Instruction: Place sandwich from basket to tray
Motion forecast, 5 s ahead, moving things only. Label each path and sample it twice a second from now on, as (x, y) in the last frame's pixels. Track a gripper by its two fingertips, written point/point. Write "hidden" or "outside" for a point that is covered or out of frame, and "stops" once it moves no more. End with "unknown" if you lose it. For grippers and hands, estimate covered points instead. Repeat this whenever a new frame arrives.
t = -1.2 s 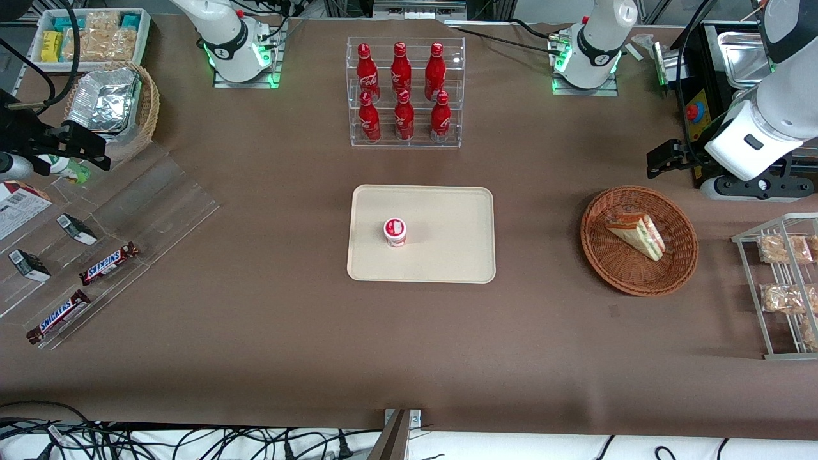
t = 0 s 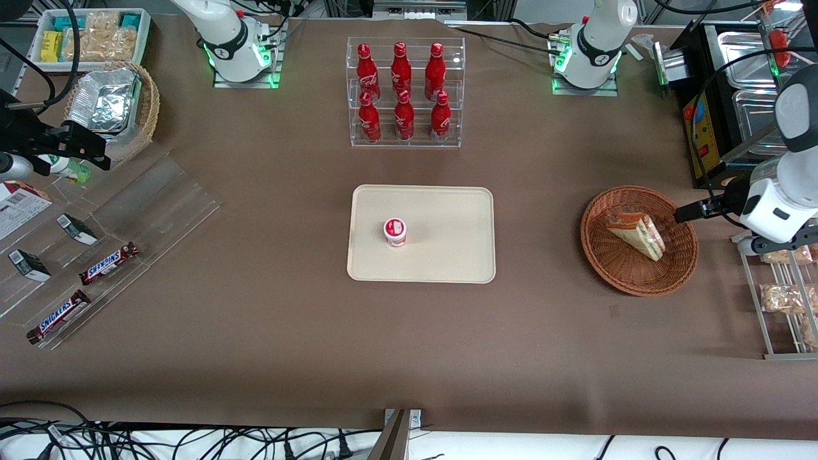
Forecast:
wrapped triangular sandwich: (639, 235) (639, 235) (639, 235) (639, 235) (639, 235) (641, 236) (644, 236) (665, 228) (658, 218) (581, 215) (517, 218)
gripper: (678, 218)/(720, 209) (658, 229)/(691, 208) (643, 234)/(670, 212) (644, 239)/(667, 217) (633, 239)/(653, 218) (632, 236)/(646, 221) (637, 234)/(642, 228) (668, 224)/(674, 219) (653, 213)/(661, 209) (571, 207)/(580, 204) (507, 211)/(516, 210)

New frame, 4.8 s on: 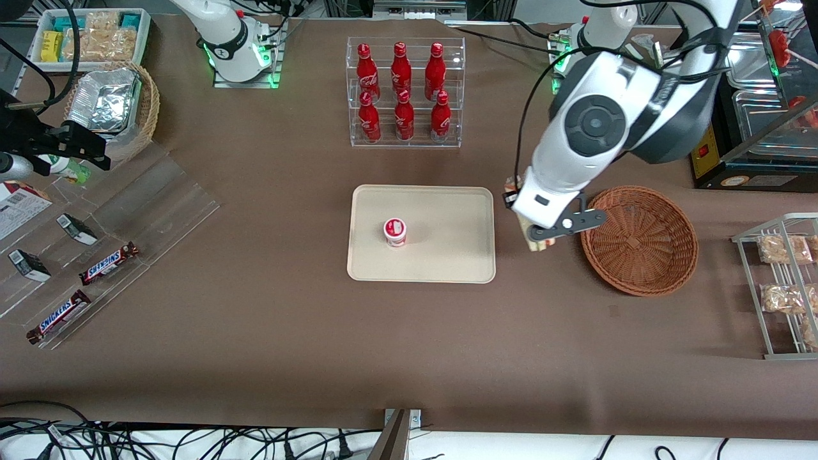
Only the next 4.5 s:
wrapped triangular sandwich: (532, 216) (484, 224) (463, 224) (461, 224) stops
gripper: (525, 206)/(533, 204) (473, 216)/(481, 215) (457, 213)/(464, 213) (454, 212)/(461, 212) (454, 215)/(460, 215) (442, 218)/(468, 218) (446, 230)/(483, 226) (483, 245)/(522, 233) (533, 250)/(572, 233) (598, 226)/(642, 216)

